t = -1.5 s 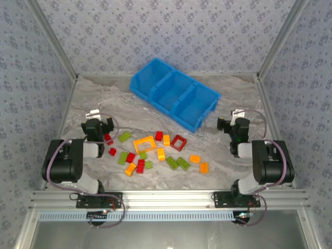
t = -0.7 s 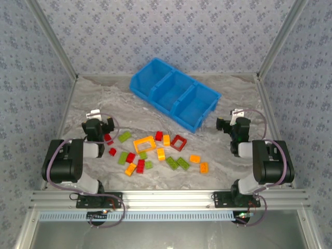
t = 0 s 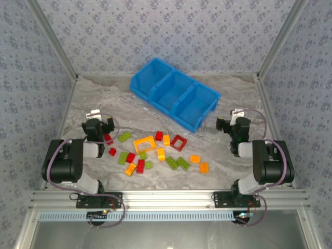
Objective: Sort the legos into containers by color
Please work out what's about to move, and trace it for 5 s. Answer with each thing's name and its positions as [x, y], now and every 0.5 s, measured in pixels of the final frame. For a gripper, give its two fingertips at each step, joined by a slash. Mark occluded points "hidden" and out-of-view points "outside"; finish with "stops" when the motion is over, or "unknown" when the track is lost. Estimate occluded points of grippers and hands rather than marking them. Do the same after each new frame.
blue three-compartment bin: [175, 94] [175, 94] [175, 94] [175, 94] [175, 94] [172, 99] [168, 102] [166, 103] stops
robot's left gripper: [90, 122]/[107, 118] [87, 112]/[105, 109] [68, 81]/[83, 66] [127, 113]/[142, 105] [125, 118]/[140, 110] [124, 121]/[139, 113] [122, 123]/[137, 115] [120, 126]/[136, 118] [124, 128]/[139, 122] [127, 142]/[142, 138] [126, 142]/[141, 138]
robot's right gripper: [221, 118]/[238, 119] [229, 110]/[248, 113] [262, 74]/[276, 89] [212, 104]/[225, 114] [203, 110]/[209, 114] [211, 112]/[213, 112] [210, 107]/[212, 107] [205, 105]/[211, 105] [203, 115]/[213, 119] [180, 141]/[187, 145] [184, 143]/[185, 144]

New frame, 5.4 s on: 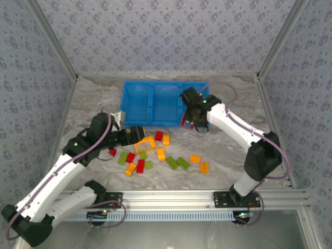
red square lego frame: [188, 120] [194, 114] [196, 117] hidden hidden hidden hidden [196, 117] [196, 117] [196, 116] [196, 113]
long green lego brick: hidden hidden hidden hidden hidden [125, 133] [130, 114] [135, 105] [136, 111] [136, 114] [136, 115]
robot's left gripper: [128, 137]/[143, 133] [124, 136]/[140, 129] [118, 141]/[132, 132] [114, 144]/[128, 132] [120, 143]/[132, 132] [122, 140]/[130, 133] [123, 122]/[132, 116] [132, 106]/[141, 103] [130, 112]/[142, 108] [129, 111]/[142, 107] [127, 104]/[139, 99]
robot's right gripper: [193, 122]/[195, 122] [198, 112]/[199, 112] [194, 103]/[203, 105] [174, 118]/[190, 118] [167, 132]/[181, 129] [166, 131]/[181, 128] [170, 130]/[186, 127] [172, 138]/[187, 135] [155, 145]/[163, 142] [153, 145]/[159, 143] [156, 144]/[156, 144]

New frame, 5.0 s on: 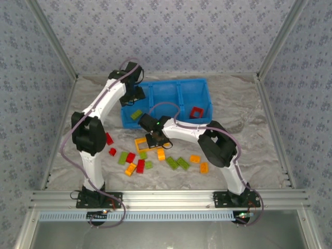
orange rectangular lego frame: [146, 144] [157, 120] [162, 105] [163, 104] [165, 104] stops
long green lego brick: [123, 158] [123, 158] [123, 158] [123, 158] [123, 158] [123, 158] [123, 158] [123, 158] [123, 158] [125, 147] [130, 128]
robot's left gripper: [127, 103]/[139, 99] [127, 100]/[136, 96] [122, 109]/[132, 105] [119, 114]/[130, 109] [119, 117]/[130, 112] [116, 132]/[126, 126] [101, 151]/[112, 141] [110, 158]/[123, 146] [118, 166]/[126, 151] [120, 167]/[125, 155] [120, 144]/[126, 133]
robot's right gripper: [156, 144]/[156, 144] [167, 123]/[168, 122] [172, 95]/[172, 94] [168, 94]/[168, 93] [169, 92]/[172, 87] [166, 75]/[174, 69] [161, 141]/[174, 131] [161, 143]/[175, 135] stops

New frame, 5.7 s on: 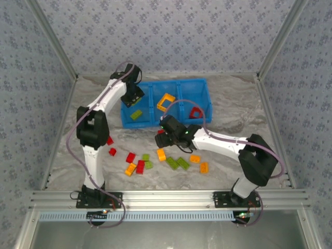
small red lego brick: [161, 134] hidden hidden hidden hidden hidden [191, 104] stops
orange lego brick: [161, 155] [161, 155] [161, 155] [161, 155] [161, 155] [161, 155] [161, 155] [161, 155] [161, 155] [162, 154] [165, 114]
robot's left gripper: [131, 104]/[139, 98] [131, 106]/[141, 99] [132, 109]/[142, 102] [132, 106]/[142, 99] [126, 101]/[135, 94] [127, 126]/[135, 122] [129, 147]/[138, 144] [138, 153]/[149, 152] [153, 156]/[165, 153] [159, 154]/[164, 153] [162, 116]/[167, 115]
robot's right gripper: [159, 140]/[172, 135] [155, 134]/[165, 131] [158, 137]/[168, 134] [160, 136]/[165, 134] [170, 124]/[176, 123] [193, 100]/[197, 101] [188, 100]/[195, 101] [189, 88]/[200, 90] [186, 122]/[201, 121] [191, 133]/[205, 132] [194, 140]/[208, 139]

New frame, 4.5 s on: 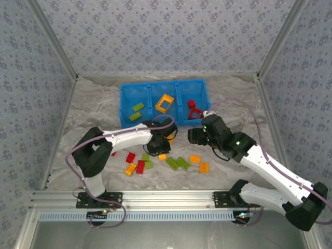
orange lego brick: [162, 154] [165, 114] [163, 115] stops
red lego brick: [131, 158] [131, 158] [131, 158] [131, 158] [131, 158] [131, 158] [131, 158] [131, 156] [145, 144] [193, 109] [191, 104]
robot's left gripper: [159, 154]/[164, 153] [162, 115]/[167, 114] [160, 114]/[164, 114] [157, 114]/[166, 113] [120, 105]/[129, 101] [83, 135]/[92, 128] [83, 144]/[92, 138] [85, 145]/[94, 139] [93, 146]/[102, 141] [123, 153]/[132, 151] [136, 157]/[145, 155]
robot's right gripper: [191, 133]/[205, 132] [194, 140]/[208, 139] [192, 142]/[207, 140] [181, 149]/[194, 143] [143, 162]/[153, 151] [122, 153]/[133, 148] [124, 153]/[136, 153] [128, 156]/[137, 158] [136, 146]/[140, 147] [195, 109]/[200, 110] [189, 102]/[193, 103]

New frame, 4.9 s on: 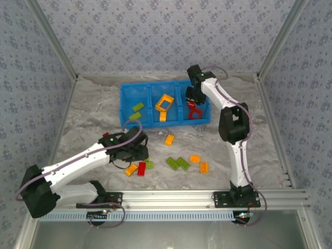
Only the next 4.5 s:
red lego brick: [191, 104] [188, 108] [187, 110] hidden [187, 110] stops
small green lego brick: [146, 157] hidden [146, 157] [146, 157] hidden [136, 98] [136, 100] stops
robot's left gripper: [135, 156]/[144, 155] [143, 158]/[153, 157] [139, 157]/[149, 156] [143, 157]/[148, 157] [138, 122]/[143, 121] [133, 97]/[138, 96] [132, 100]/[138, 99] [129, 100]/[140, 98] [114, 101]/[126, 96] [105, 129]/[117, 124]
robot's right gripper: [190, 102]/[194, 103] [186, 103]/[195, 107] [190, 92]/[203, 97] [178, 125]/[191, 126] [182, 149]/[194, 145] [169, 148]/[180, 142] [153, 154]/[164, 147] [136, 170]/[148, 163] [136, 178]/[147, 176] [137, 173]/[148, 172]

